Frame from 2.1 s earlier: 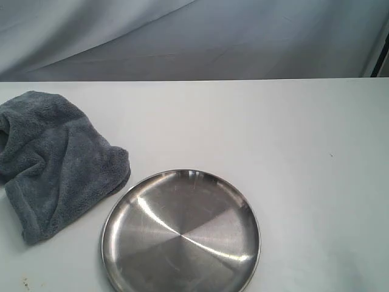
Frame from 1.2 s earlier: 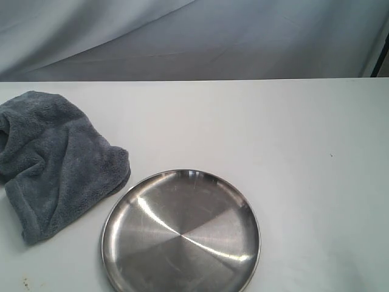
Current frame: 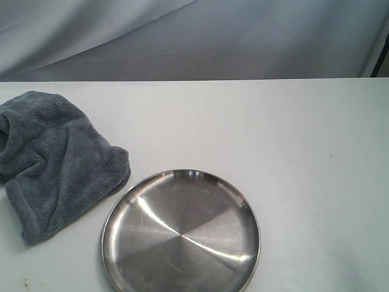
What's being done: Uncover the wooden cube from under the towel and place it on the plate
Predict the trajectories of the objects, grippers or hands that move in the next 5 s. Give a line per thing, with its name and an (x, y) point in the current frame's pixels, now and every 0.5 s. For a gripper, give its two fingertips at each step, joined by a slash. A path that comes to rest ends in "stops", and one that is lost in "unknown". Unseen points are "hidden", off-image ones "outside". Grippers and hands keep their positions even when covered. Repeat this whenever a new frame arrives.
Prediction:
robot's left gripper: outside outside outside outside outside outside (16, 118)/(16, 119) (7, 126)/(7, 126) outside (26, 167)/(27, 167) (15, 110)/(15, 110)

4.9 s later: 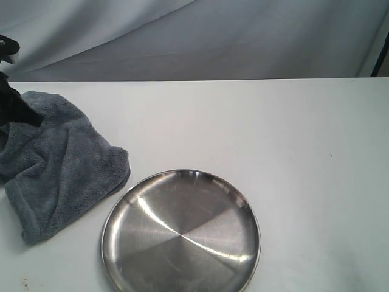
robot's left gripper: (25, 111)/(25, 111) outside outside (23, 110)/(24, 110) (23, 105)/(23, 105) outside/(48, 98) outside/(54, 92) (16, 90)/(66, 96) (23, 101)/(71, 106) (33, 102)/(61, 104) (46, 102)/(47, 102)

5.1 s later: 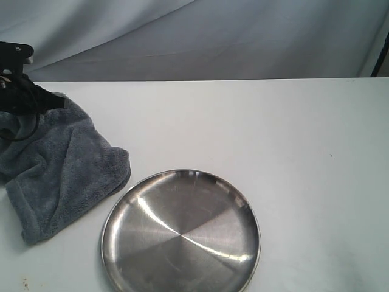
grey towel: (60, 164) (59, 160) (51, 144) (43, 126) (37, 106) (33, 84) (67, 73) (109, 66) (102, 59) (152, 77) (140, 100)
robot's left gripper: (46, 102)/(47, 102) (33, 81)/(34, 81) outside outside outside outside outside outside outside outside outside

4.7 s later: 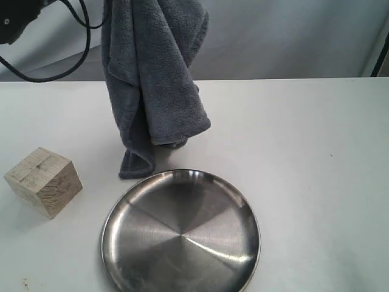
grey towel: (153, 80) (131, 113) (126, 128) (124, 128) stops
robot's left gripper: outside (114, 31)/(115, 32) (122, 120)/(123, 120) (116, 124)/(128, 130) (88, 108)/(132, 125) (65, 65)/(116, 88) outside/(53, 112) (13, 140)/(14, 140) (33, 148)/(37, 152) (19, 117)/(67, 157) (22, 148)/(65, 187)

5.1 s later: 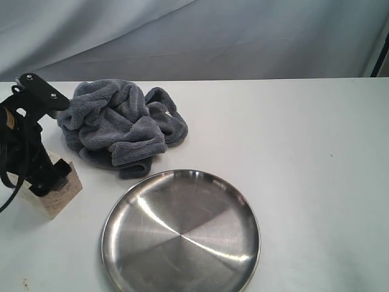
wooden cube: (44, 183) (44, 183) (43, 182) (77, 155) (120, 142) (172, 190) (181, 205) (177, 198) (169, 197) (161, 204) (161, 209)
robot's left gripper: (18, 147)/(62, 184) (19, 148)/(61, 172) (35, 168)/(66, 188) (31, 144)/(64, 167) (111, 120)/(143, 154) (167, 175)/(197, 211) (171, 184)/(202, 219) (167, 179)/(202, 207) (152, 182)/(191, 205) (150, 191)/(189, 214) (148, 193)/(187, 216)

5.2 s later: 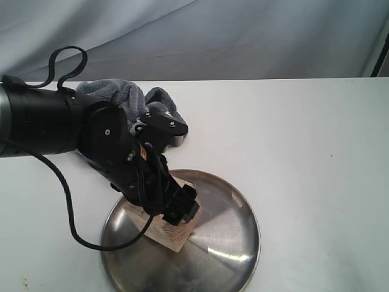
wooden cube: (163, 211) (170, 220) stops
robot's left gripper: (151, 195)/(190, 218) (157, 193)/(202, 222) (143, 118)/(194, 155) outside/(13, 67) outside outside outside outside outside outside outside

